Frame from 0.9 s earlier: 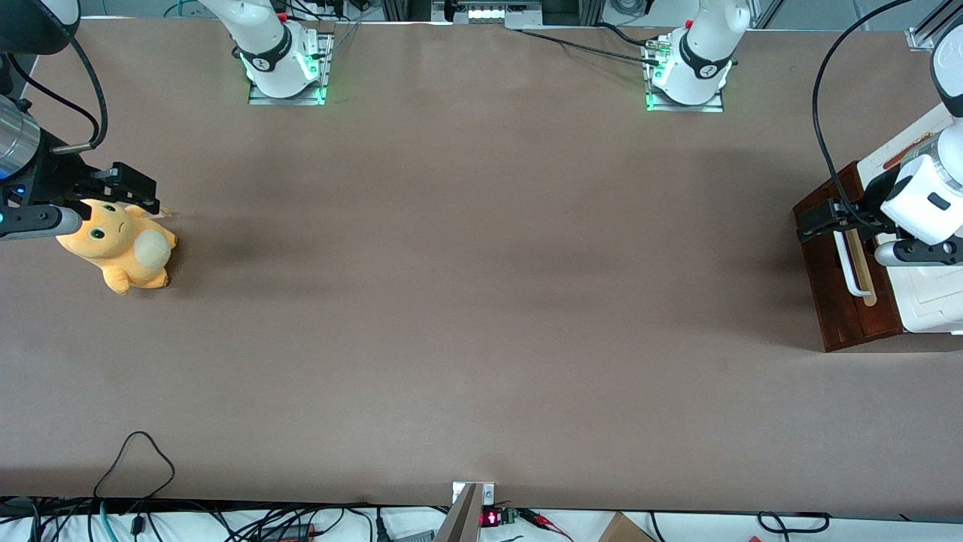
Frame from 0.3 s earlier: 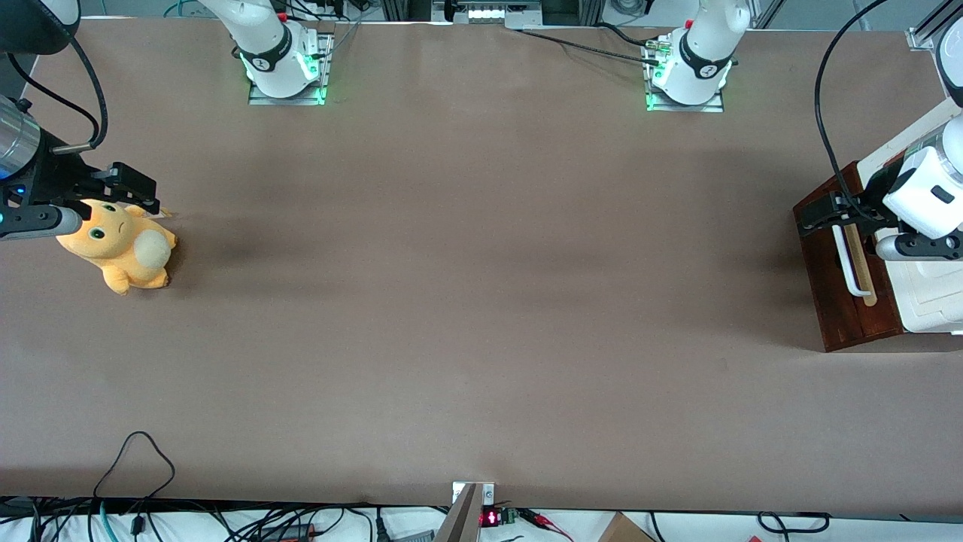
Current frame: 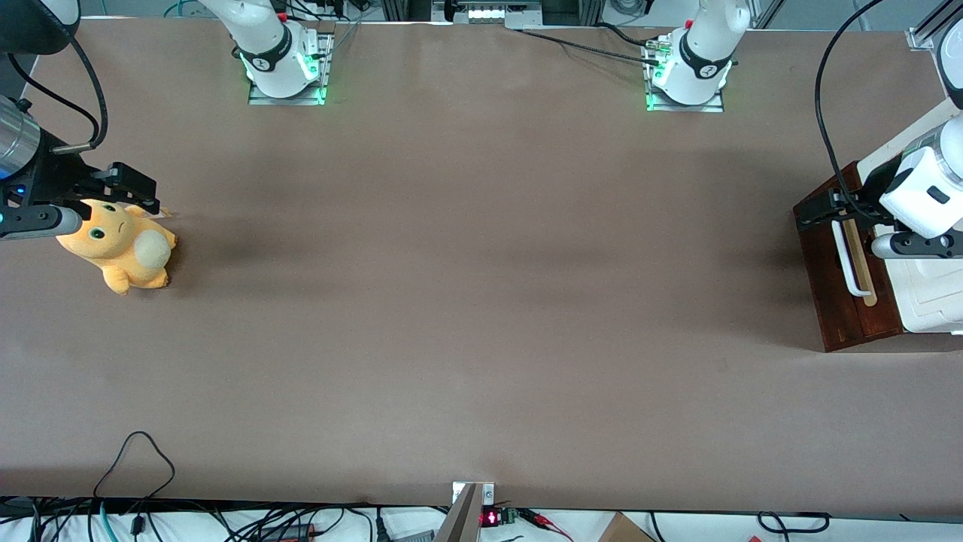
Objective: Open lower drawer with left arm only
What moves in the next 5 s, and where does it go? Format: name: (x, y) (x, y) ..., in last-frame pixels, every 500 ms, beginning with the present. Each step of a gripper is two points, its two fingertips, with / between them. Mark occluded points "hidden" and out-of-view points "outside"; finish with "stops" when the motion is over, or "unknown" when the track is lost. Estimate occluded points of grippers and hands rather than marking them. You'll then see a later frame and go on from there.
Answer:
gripper: (800, 225)/(857, 225) (799, 224)/(855, 225) (813, 230)/(881, 226) (799, 237)/(857, 225) (801, 247)/(844, 239) (810, 252)/(845, 238) (828, 250)/(857, 235) (831, 244)/(856, 230) (842, 244)/(859, 233) (849, 247)/(862, 240) (854, 247)/(860, 243)

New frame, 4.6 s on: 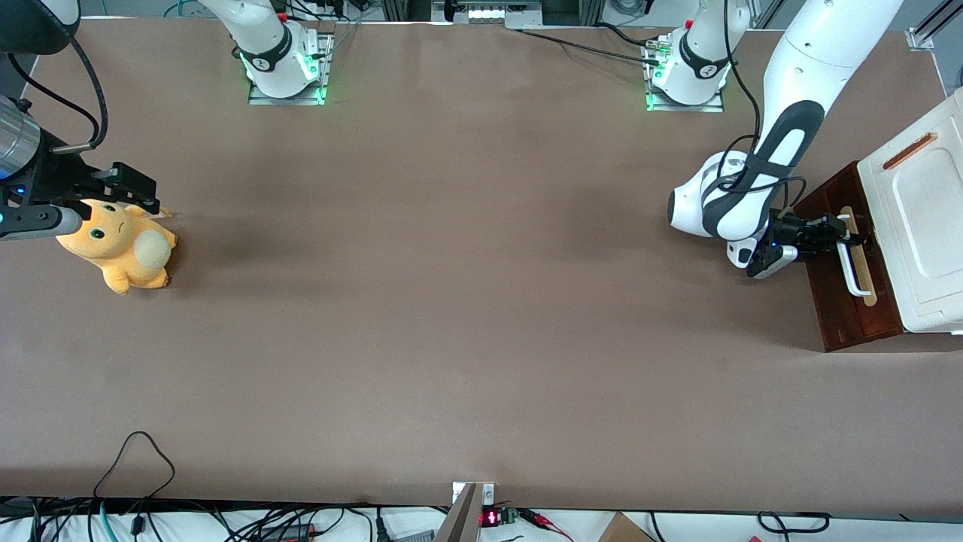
wooden lower drawer with white handle: (882, 253) (879, 253) (877, 253) (864, 254) (846, 257) stops
gripper: (851, 248)/(863, 241) (854, 247)/(860, 243) (853, 247)/(859, 244) (832, 251)/(838, 247) (809, 253)/(815, 250) (805, 253)/(810, 250) (796, 254)/(802, 251) (768, 264)/(792, 254) (734, 265)/(785, 255) (739, 240)/(797, 235) (767, 226)/(824, 224)

